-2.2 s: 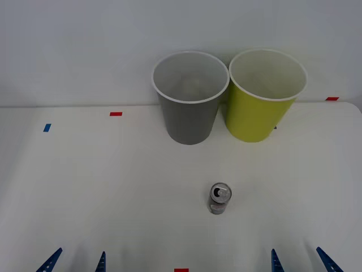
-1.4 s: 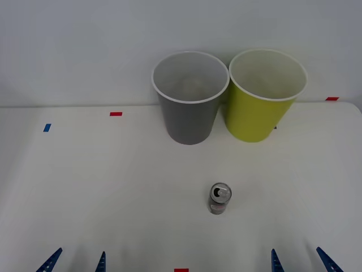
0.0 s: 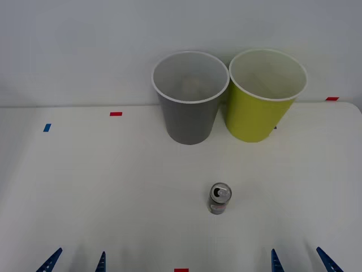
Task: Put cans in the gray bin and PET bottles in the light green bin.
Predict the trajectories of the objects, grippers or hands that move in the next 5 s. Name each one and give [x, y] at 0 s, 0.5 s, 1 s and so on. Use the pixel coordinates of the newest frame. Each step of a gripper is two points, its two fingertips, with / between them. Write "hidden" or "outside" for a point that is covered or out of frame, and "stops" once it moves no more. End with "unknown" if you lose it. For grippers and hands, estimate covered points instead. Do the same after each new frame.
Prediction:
robot's right gripper: [275, 251]/[317, 249] [275, 251]/[317, 249] [275, 252]/[317, 250] [275, 256]/[318, 249] [246, 243]/[284, 229] [226, 226]/[261, 210] [210, 214]/[244, 198] [198, 202]/[232, 186] [196, 195]/[229, 180] [206, 189]/[219, 183] [207, 188]/[215, 184]

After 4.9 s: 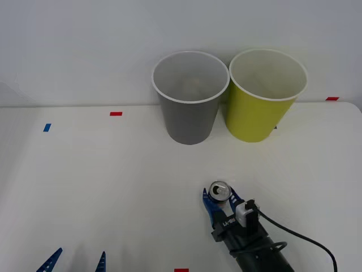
small aluminum drink can: [218, 197] [215, 186] [217, 174] [215, 139] [208, 107] [200, 78] [192, 48] [191, 47] hidden hidden hidden
robot's right gripper: [207, 188]/[216, 184] [207, 174]/[209, 173] [209, 163]/[211, 162] [207, 127]/[210, 126] [195, 87]/[198, 86] [184, 53]/[187, 52] [182, 37]/[185, 36] [182, 36]/[184, 36] [175, 36]/[187, 35] [160, 44]/[198, 35] [188, 81]/[226, 69]

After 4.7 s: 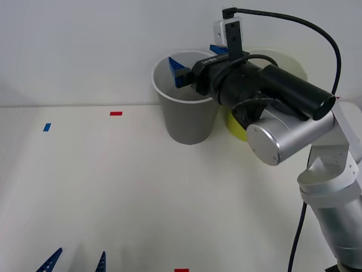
robot's right gripper: [170, 58]/[208, 46] [202, 99]/[240, 88] [227, 141]/[264, 135] [241, 165]/[278, 164] [246, 186]/[284, 181] [262, 224]/[300, 216] [271, 252]/[311, 242] [275, 263]/[316, 254] stops

